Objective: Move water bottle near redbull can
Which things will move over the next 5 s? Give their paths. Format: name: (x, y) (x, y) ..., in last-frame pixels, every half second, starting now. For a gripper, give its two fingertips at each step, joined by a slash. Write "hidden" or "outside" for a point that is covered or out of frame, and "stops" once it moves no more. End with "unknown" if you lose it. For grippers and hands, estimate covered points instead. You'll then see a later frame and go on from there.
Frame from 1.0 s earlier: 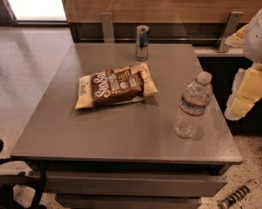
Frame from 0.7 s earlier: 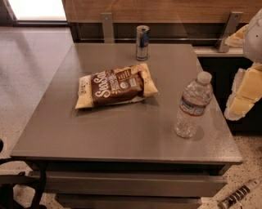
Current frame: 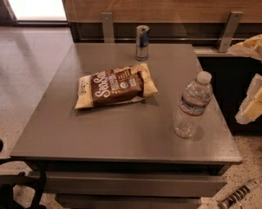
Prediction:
clear plastic water bottle: (193, 106) (193, 106) (193, 106) (193, 106) (193, 106) (193, 106) (193, 106) (193, 106) (193, 106) (195, 98) (202, 74)
robot gripper with yellow fingers: (229, 50)/(239, 120) (223, 55)/(240, 123) (215, 58)/(232, 126) (212, 61)/(220, 129) (208, 65)/(211, 131) (195, 72)/(204, 134) (185, 82)/(192, 127) (178, 91)/(181, 118) (177, 94)/(179, 113) (180, 87)/(181, 104) (187, 65)/(187, 78)

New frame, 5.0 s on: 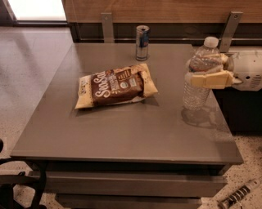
clear plastic water bottle: (202, 74) (205, 54) (205, 38) (201, 33) (189, 33) (185, 36) (181, 39) (176, 43) (171, 45) (169, 45) (167, 45)
robot gripper with yellow fingers: (187, 65)/(187, 78) (192, 46)/(190, 57) (194, 31)/(190, 40) (190, 27)/(186, 34) (179, 27)/(175, 34) (176, 29)/(172, 36) (173, 32)/(169, 38) (169, 35)/(165, 41) (164, 37)/(160, 44) (162, 37)/(158, 44) (160, 37)/(156, 43)

